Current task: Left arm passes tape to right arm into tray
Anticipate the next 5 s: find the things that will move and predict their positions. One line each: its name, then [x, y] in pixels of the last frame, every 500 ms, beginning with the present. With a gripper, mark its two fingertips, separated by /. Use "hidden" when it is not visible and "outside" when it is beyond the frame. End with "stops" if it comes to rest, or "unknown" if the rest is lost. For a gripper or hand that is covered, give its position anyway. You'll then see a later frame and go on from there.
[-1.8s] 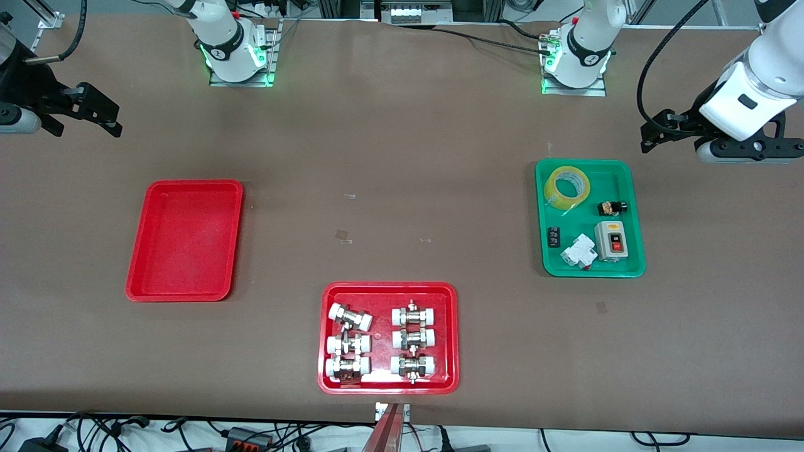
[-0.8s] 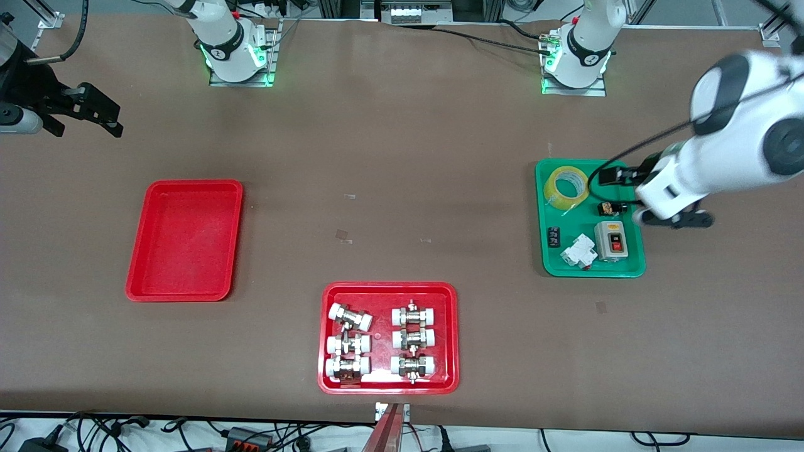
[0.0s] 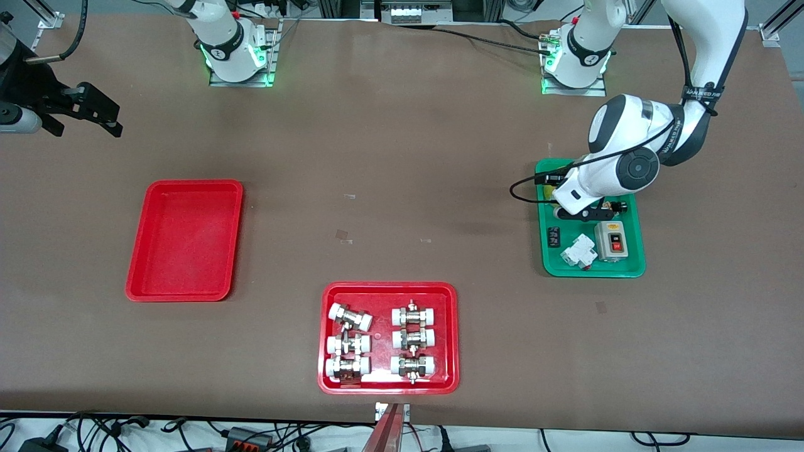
yellow tape roll: [567, 187] [567, 187] [567, 187] [567, 185] [568, 183] [577, 181] [554, 175] [462, 196] [361, 227] [325, 246] [328, 263]
robot's left gripper: [541, 181]/[574, 182] [558, 178]/[591, 176] [567, 182]/[599, 179] [572, 180]/[588, 179] [582, 179]/[590, 179] [603, 178]/[612, 178] [585, 170]/[594, 171] [468, 190]/[476, 190] [361, 221]/[367, 217] [329, 228]/[333, 221] [328, 248]/[329, 240]
robot's right gripper: [64, 132]/[117, 133] [63, 132]/[117, 132] [63, 132]/[117, 132] [64, 132]/[118, 132] [64, 132]/[118, 132] [64, 132]/[118, 132] [64, 132]/[118, 132] [69, 135]/[122, 136] [117, 146]/[161, 140] [193, 174]/[221, 160] [244, 222]/[266, 201]

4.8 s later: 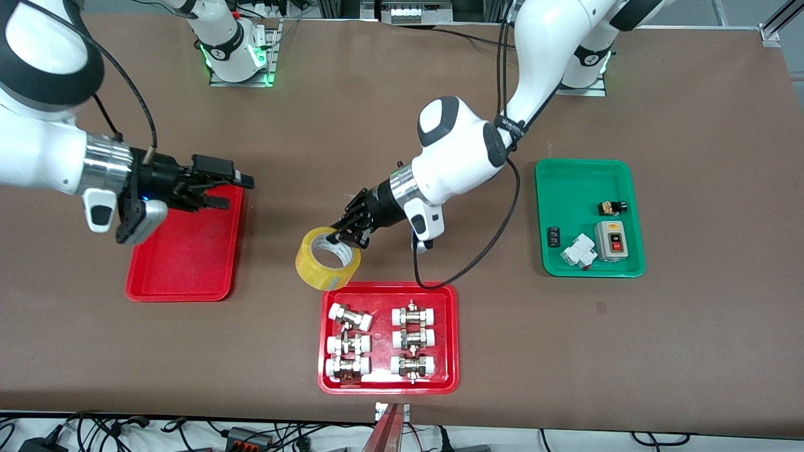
yellow tape roll: [328, 259] [328, 269] [323, 263] [320, 260] [320, 261] [320, 261] [318, 261] [265, 248] [199, 229] [192, 221] [192, 226]
robot's left gripper: [328, 240]/[330, 232] [328, 252]/[329, 243] [328, 249]/[329, 240] [322, 241]/[324, 233] [322, 242]/[324, 234] [325, 249]/[329, 235] [397, 273]/[413, 240] [538, 220]/[570, 199] [614, 174]/[664, 165] [586, 165]/[635, 160] [629, 170]/[680, 169]
robot's right gripper: [230, 204]/[253, 184] [267, 251]/[288, 231] [291, 271]/[313, 252] [302, 274]/[326, 256] [308, 276]/[322, 266] [309, 276]/[322, 266] [308, 277]/[322, 267] [255, 268]/[267, 260] [190, 243]/[198, 235] [184, 232]/[189, 223] [189, 238]/[194, 227]

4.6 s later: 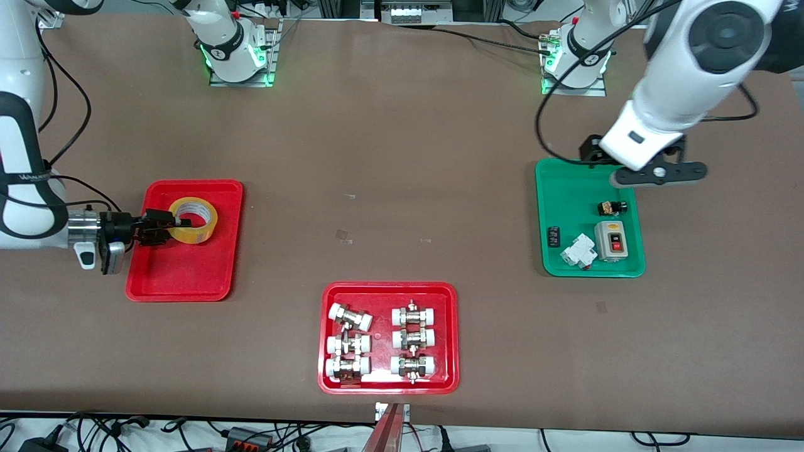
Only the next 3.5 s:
robot's left gripper: [593, 164]/[642, 161] [630, 171]/[680, 169] [582, 150]/[632, 156] [619, 164]/[669, 166] [629, 162]/[679, 163] stops
robot's right gripper: [187, 233]/[191, 223] [187, 242]/[194, 228] [172, 255]/[187, 231] [120, 252]/[150, 226] [87, 190]/[133, 174] [57, 142]/[110, 135] [57, 130]/[107, 137] [59, 134]/[109, 141]

